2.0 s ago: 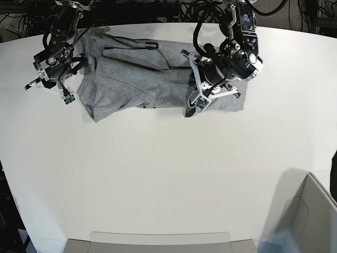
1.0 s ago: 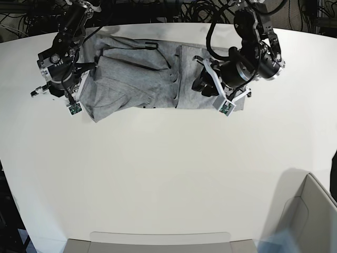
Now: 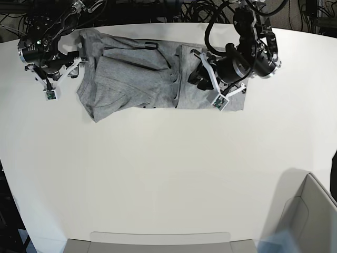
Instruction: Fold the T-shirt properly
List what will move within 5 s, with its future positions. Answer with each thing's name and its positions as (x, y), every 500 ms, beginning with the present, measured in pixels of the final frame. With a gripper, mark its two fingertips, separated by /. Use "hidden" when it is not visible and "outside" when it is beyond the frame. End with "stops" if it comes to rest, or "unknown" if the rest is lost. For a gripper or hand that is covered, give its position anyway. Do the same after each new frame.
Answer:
grey T-shirt with black lettering: (158, 76) (158, 76) (161, 76) (137, 84) (126, 86) (127, 86) (138, 85) (148, 85) (154, 83) (160, 81) (162, 81)
robot's left gripper: (199, 81)/(192, 75) (202, 76)/(195, 70) (202, 76)/(195, 70) (203, 77)/(196, 71) (203, 76)/(196, 70) (229, 75)/(221, 70) (247, 72)/(239, 67) (245, 67)/(238, 64) stops
robot's right gripper: (77, 74)/(62, 75) (102, 77)/(88, 79) (106, 79)/(102, 80) (71, 94)/(69, 95) (58, 98)/(56, 99) (62, 108)/(60, 108) (108, 107)/(106, 108) (154, 101)/(152, 103) (189, 96)/(187, 97) (205, 90)/(195, 98) (166, 114)/(165, 114)

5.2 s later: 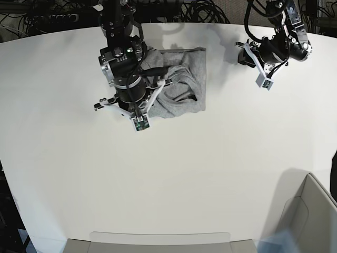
robot's right gripper: (139, 116)/(139, 116) (161, 79)/(160, 79) (195, 68)/(195, 69) (171, 78)/(170, 79) (190, 59)/(190, 59) (179, 95)/(179, 95) (189, 71)/(189, 71) (213, 90)/(213, 90) (184, 100)/(184, 100) (187, 119)/(187, 119) (198, 142)/(198, 142)

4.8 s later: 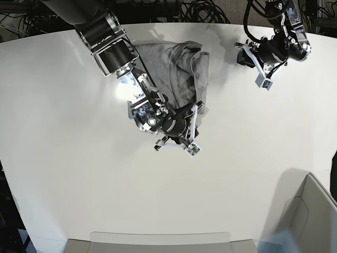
grey T-shirt with black lettering: (165, 80) (165, 80) (165, 81) (170, 82) (167, 87) (155, 91) (151, 93) (158, 97) (194, 115) (199, 118) (200, 121)
robot's left gripper: (244, 62)/(237, 59) (236, 77)/(229, 73) (177, 80)/(175, 78) (182, 73)/(182, 72) (211, 83)/(210, 82) (215, 101)/(214, 100) (163, 82)/(162, 81) (171, 90)/(170, 89) (205, 114)/(204, 114) (208, 144)/(207, 144) (168, 91)/(167, 91)
robot's right gripper: (193, 135)/(193, 135) (161, 150)/(161, 151) (130, 92)/(129, 92) (144, 88)/(144, 88) (130, 98)/(130, 98) (116, 111)/(116, 111) (104, 98)/(104, 98) (115, 92)/(115, 92) (168, 101)/(168, 101) (142, 123)/(142, 123) (120, 135)/(119, 135)

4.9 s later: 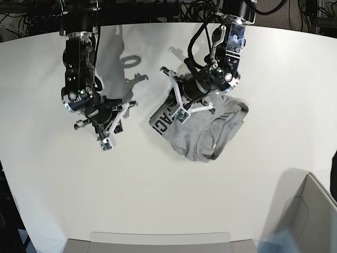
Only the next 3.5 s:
grey T-shirt with black lettering: (199, 121) (204, 121) (219, 127) stops
robot's left gripper: (167, 98)/(166, 97) (201, 93)/(200, 92) (229, 101)/(228, 100) (232, 115)/(232, 115) (239, 67)/(238, 67) (253, 19)/(253, 18) outside outside
robot's right gripper: (118, 129)/(117, 129) (155, 127)/(155, 128) (188, 111)/(188, 111) (132, 112)/(131, 112) (116, 61)/(116, 61) (108, 19)/(107, 19) outside outside

